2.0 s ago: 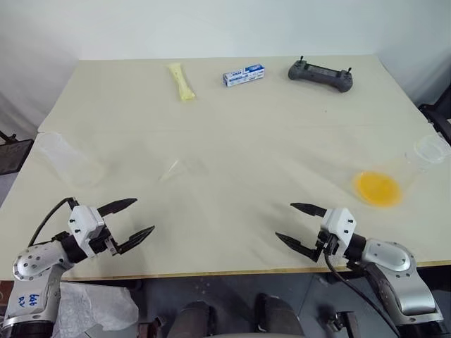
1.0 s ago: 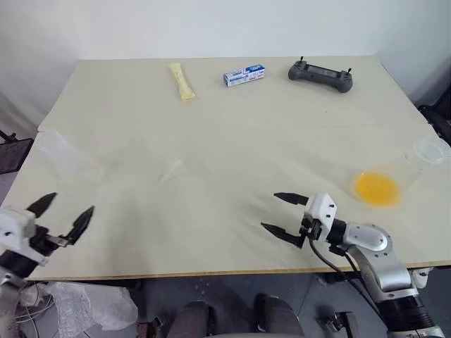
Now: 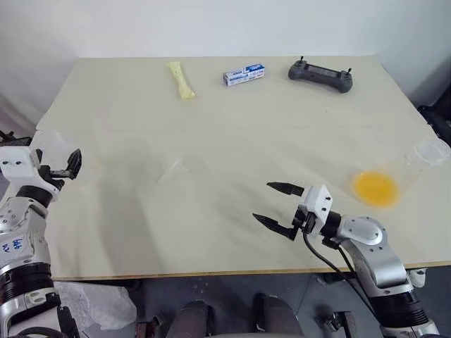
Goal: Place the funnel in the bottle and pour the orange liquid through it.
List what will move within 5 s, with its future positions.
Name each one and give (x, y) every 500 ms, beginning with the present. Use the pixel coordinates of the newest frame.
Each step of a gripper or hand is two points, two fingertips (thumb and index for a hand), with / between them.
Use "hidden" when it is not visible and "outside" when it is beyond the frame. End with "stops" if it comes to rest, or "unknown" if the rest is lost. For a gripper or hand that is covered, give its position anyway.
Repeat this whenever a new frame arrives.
translucent conical flask: (71, 161) (71, 160) (121, 141) (200, 144) (248, 177) (253, 187) stops
left gripper: (39, 149)/(79, 149) (41, 146)/(78, 139) (103, 121)/(139, 128) (201, 117)/(220, 140) (258, 149)/(269, 176) (263, 159)/(274, 185) (249, 155)/(260, 185) (194, 161)/(204, 185) (132, 178)/(147, 196) (160, 148)/(172, 174) (178, 150)/(181, 179)
right gripper: (266, 184)/(252, 213) (271, 174)/(254, 204) (275, 169)/(260, 201) (288, 177)/(277, 212) (306, 191)/(296, 228) (308, 189)/(296, 225) (309, 183)/(297, 220) (312, 183)/(302, 221) (312, 182)/(302, 218) (310, 180)/(299, 216) (310, 187)/(297, 222)

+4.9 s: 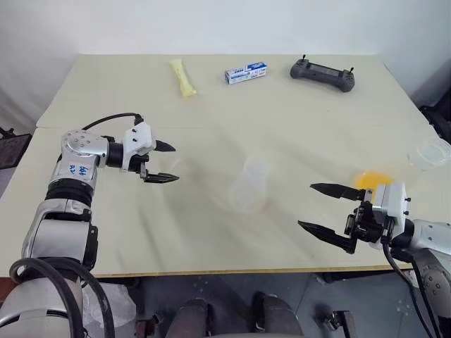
clear plastic funnel: (180, 170) (178, 170) (172, 173) (167, 172) (161, 160) (183, 137) (221, 111) (254, 114) (265, 134) (267, 154) (267, 159)
left gripper: (176, 150)/(180, 178) (184, 153)/(186, 178) (179, 158)/(180, 170) (173, 160)/(173, 163) (162, 150)/(162, 153) (182, 124)/(182, 127) (218, 93)/(218, 96) (254, 98)/(254, 101) (264, 123)/(264, 126) (271, 149)/(268, 156) (273, 135)/(261, 175)
right gripper: (310, 186)/(297, 221) (310, 189)/(297, 224) (311, 187)/(297, 222) (312, 185)/(297, 219) (312, 183)/(296, 218) (314, 176)/(297, 211) (317, 167)/(300, 204) (316, 164)/(298, 202) (317, 163)/(298, 201) (318, 166)/(298, 203) (318, 167)/(298, 204)

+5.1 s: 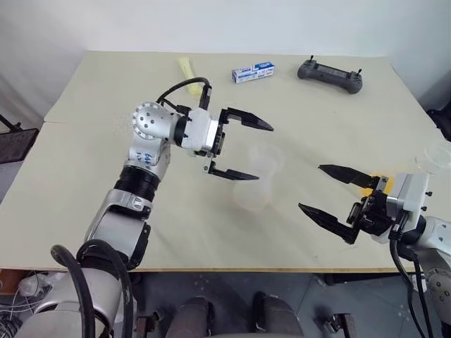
large clear plastic bottle: (407, 175) (405, 175) (402, 173) (401, 173) (400, 171) (399, 169) (401, 169) (405, 167) (390, 156) (343, 139) (324, 118)
orange liquid: (382, 191) (380, 190) (378, 189) (377, 188) (378, 187) (377, 186) (378, 185) (378, 184) (368, 174) (326, 155) (314, 121)
left gripper: (273, 130)/(259, 178) (242, 142)/(235, 183) (211, 160)/(211, 193) (205, 169)/(207, 202) (207, 172)/(210, 206) (207, 171)/(211, 205) (207, 170)/(211, 204) (207, 169)/(211, 203) (207, 166)/(211, 200) (210, 163)/(213, 195) (211, 159)/(212, 192)
right gripper: (318, 167)/(298, 204) (360, 180)/(331, 206) (411, 196)/(372, 208) (434, 184)/(395, 191) (433, 168)/(398, 173) (431, 159)/(395, 163) (431, 158)/(395, 153) (438, 151)/(400, 143) (419, 136)/(379, 134) (364, 106)/(320, 120) (305, 97)/(290, 132)

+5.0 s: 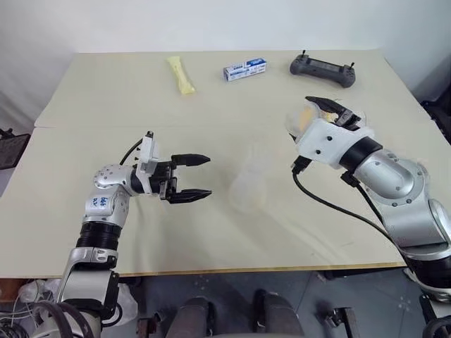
large clear plastic bottle: (324, 118) (315, 110) (306, 106) (304, 106) (305, 101) (305, 95) (303, 94) (302, 93) (302, 91) (301, 89) (299, 88)
orange liquid: (314, 121) (309, 123) (301, 123) (301, 118) (300, 113) (293, 106) (292, 107) (284, 120) (276, 133) (267, 146) (248, 185)
left gripper: (211, 159)/(212, 192) (212, 157)/(214, 190) (209, 150)/(212, 182) (209, 146)/(211, 179) (209, 146)/(212, 179) stops
right gripper: (305, 97)/(290, 132) (281, 99)/(279, 136) (268, 102)/(272, 139) (265, 107)/(271, 141) (264, 106)/(272, 137) (261, 104)/(269, 132) (259, 106)/(268, 134) (258, 106)/(267, 133) (257, 105)/(266, 131) (256, 105)/(266, 130) (254, 108)/(264, 131)

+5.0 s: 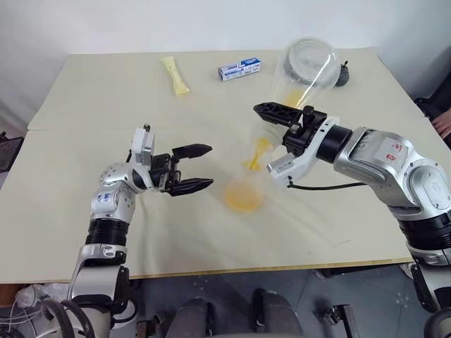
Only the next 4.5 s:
large clear plastic bottle: (299, 88) (298, 85) (297, 84) (296, 83) (306, 83) (331, 97) (337, 132) (334, 144) (335, 144) (338, 145)
orange liquid: (248, 185) (245, 194) (244, 196) stops
left gripper: (212, 148)/(214, 180) (213, 147)/(214, 180) (214, 144)/(215, 177) (216, 141)/(217, 174) (215, 140)/(217, 173) (210, 143)/(214, 175) (200, 143)/(204, 175) (194, 147)/(201, 176) (192, 152)/(198, 179) (180, 166)/(183, 194)
right gripper: (254, 108)/(264, 131) (252, 106)/(264, 128) (251, 107)/(263, 129) (250, 108)/(262, 129) (264, 86)/(273, 120) (338, 74)/(309, 91) (365, 106)/(329, 109) (365, 106)/(324, 113) (365, 92)/(332, 113) (339, 182)/(322, 214)
human hand: (435, 119)/(432, 125) (439, 122)/(435, 127) (438, 121)/(434, 127) (437, 119)/(433, 127) (437, 119)/(433, 127) (437, 119)/(433, 127) (437, 119)/(433, 127) (437, 119)/(433, 127) (438, 120)/(434, 128) (443, 124)/(439, 131)

